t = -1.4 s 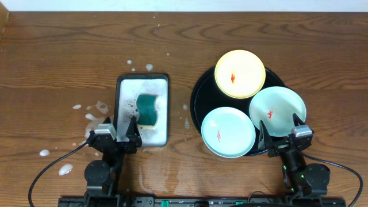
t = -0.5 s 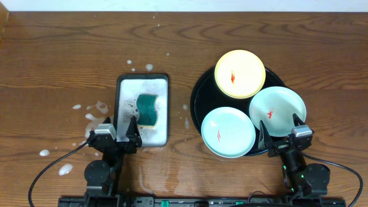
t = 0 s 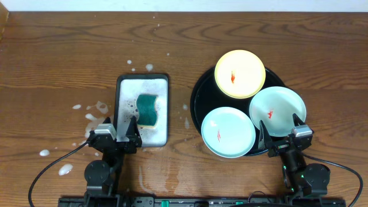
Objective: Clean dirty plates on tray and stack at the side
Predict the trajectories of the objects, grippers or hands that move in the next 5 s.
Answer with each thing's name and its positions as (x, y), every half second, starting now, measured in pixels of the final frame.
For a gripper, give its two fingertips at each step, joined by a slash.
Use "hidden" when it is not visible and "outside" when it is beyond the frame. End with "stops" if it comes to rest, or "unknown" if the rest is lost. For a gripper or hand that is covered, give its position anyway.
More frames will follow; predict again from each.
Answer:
left gripper: (108, 117)/(134, 117) (108, 117)/(134, 117) (108, 117)/(134, 117) (108, 117)/(134, 117) (109, 114)/(135, 113) (120, 102)/(137, 109) (141, 91)/(142, 111) (150, 101)/(150, 117) (148, 107)/(148, 118) (147, 106)/(147, 116) (147, 105)/(146, 115)
right gripper: (262, 121)/(294, 114) (262, 121)/(294, 114) (262, 121)/(294, 114) (262, 121)/(294, 114) (261, 120)/(295, 111) (263, 114)/(282, 100) (260, 109)/(257, 90) (249, 117)/(248, 105) (248, 127)/(246, 120) (248, 134)/(247, 128) (249, 142)/(248, 136)

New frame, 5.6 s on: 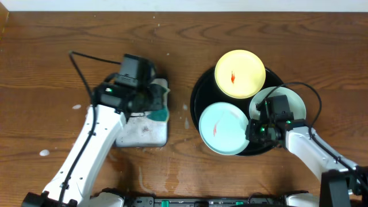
green and yellow sponge: (158, 105) (193, 103) (215, 120) (210, 117) (228, 113) (231, 122) (209, 117) (232, 124) (224, 125) (202, 109) (175, 102)
mint green plate: (225, 128) (224, 119) (224, 120) (224, 120) (225, 119) (224, 122) (222, 118) (223, 121) (223, 121) (224, 121) (230, 119)
yellow plate: (240, 74) (242, 74) (241, 73) (243, 74) (244, 73) (242, 74) (247, 74) (243, 74) stops
left gripper: (159, 99)/(158, 110) (194, 99)/(191, 110) (216, 114)/(214, 123) (212, 113)/(210, 121) (229, 106)/(227, 115) (232, 115)/(228, 124) (212, 111)/(209, 120) (233, 118)/(230, 126) (226, 119)/(224, 127) (205, 104)/(202, 113) (177, 95)/(175, 104)
right gripper: (247, 133)/(246, 129) (246, 124)/(245, 120) (246, 125)/(245, 120) (246, 125)/(244, 121) (247, 125)/(246, 120) (246, 125)/(245, 121) (244, 126)/(243, 121) (245, 125)/(244, 121) (246, 125)/(244, 121) (246, 127)/(245, 122) (250, 123)/(249, 119)

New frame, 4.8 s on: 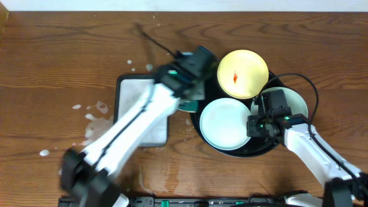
green and yellow sponge: (189, 98) (147, 109) (140, 107) stops
mint green plate: (225, 124) (238, 109) (234, 106) (229, 105) (229, 105) (229, 105) (229, 105) (230, 105) (232, 108) (282, 92) (326, 91)
left gripper: (193, 93)/(190, 102) (146, 99)/(146, 107) (141, 95)/(141, 108) (144, 87)/(146, 106) stops
right gripper: (248, 128)/(247, 124) (254, 113)/(252, 108) (244, 97)/(242, 93) (234, 97)/(230, 93) (232, 97)/(228, 93) (232, 97)/(228, 93) (232, 97)/(229, 93) (233, 96)/(230, 92) (238, 94)/(234, 90) (297, 96)/(295, 91) (348, 108)/(347, 103)

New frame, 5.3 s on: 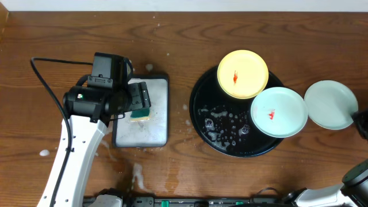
green and yellow sponge: (140, 107) (140, 107) (140, 107) (140, 107) (140, 107) (140, 108) (141, 110) (141, 113) (141, 115) (163, 116) (200, 116)
mint green plate: (279, 112) (279, 112) (271, 114) (249, 118) (231, 122) stops
yellow plate: (243, 74) (243, 74) (241, 74) (237, 72) stops
rectangular tray of soap foam: (141, 110) (141, 110) (141, 110) (141, 110) (141, 110) (141, 111) (142, 114) (143, 117) stops
left gripper: (144, 86)/(147, 105) (144, 86)/(147, 105) (144, 86)/(147, 105) (144, 85)/(147, 104) (145, 85)/(147, 105) (146, 91)/(147, 109) (144, 97)/(145, 112) (143, 102)/(142, 115) (142, 106)/(142, 116) (164, 108)/(163, 117) (201, 108)/(199, 117)
right gripper: (354, 119)/(352, 114) (320, 111)/(318, 106) (291, 110)/(290, 104) (271, 116)/(269, 111) (256, 121)/(254, 114) (261, 117)/(260, 101) (262, 118)/(261, 102) (264, 120)/(263, 103) (262, 121)/(261, 106) (259, 120)/(258, 109) (255, 120)/(254, 113)

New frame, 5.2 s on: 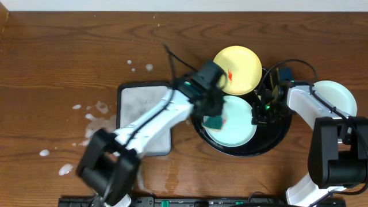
green and yellow sponge: (214, 116) (232, 125) (219, 118) (238, 127) (217, 121) (220, 114) (228, 121) (224, 126) (202, 115) (171, 114) (144, 124)
mint green plate: (230, 121) (231, 121) (227, 118) (227, 119) (227, 119) (226, 117) (227, 119) (228, 120) (226, 120) (231, 118) (240, 112)
left gripper: (216, 108)/(214, 117) (233, 120)/(231, 129) (223, 113)/(219, 122) (240, 120)/(237, 129) (221, 116)/(217, 125) (223, 109)/(219, 117) (231, 115)/(227, 124) (227, 121)/(224, 130) (205, 110)/(202, 120) (174, 108)/(171, 118) (147, 108)/(146, 121)
right gripper: (254, 120)/(252, 114) (254, 119)/(252, 114) (251, 120)/(250, 114) (251, 120)/(250, 114) (251, 120)/(250, 114) (250, 120)/(249, 115) (251, 120)/(250, 115) (252, 120)/(251, 115) (250, 119)/(249, 114) (252, 116)/(251, 111) (254, 104)/(252, 99)

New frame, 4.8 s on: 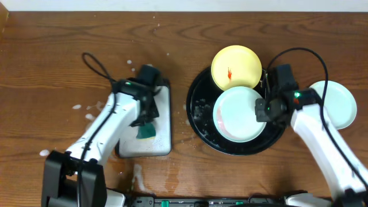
mint green plate: (240, 114) (239, 108) (237, 105) (238, 105) (239, 105) (239, 105) (239, 105) (269, 98) (347, 91) (334, 100) (329, 104)
left gripper: (147, 116)/(145, 125) (148, 99)/(148, 117) (149, 96)/(152, 115) stops
right gripper: (257, 113)/(255, 108) (250, 96)/(247, 91) (246, 95)/(242, 90) (245, 95)/(241, 91) (245, 95)/(241, 90) (245, 95)/(241, 90) (245, 95)/(241, 90) (279, 101)/(278, 96) (361, 116)/(360, 110) (332, 99)/(330, 91) (281, 84)/(279, 70)

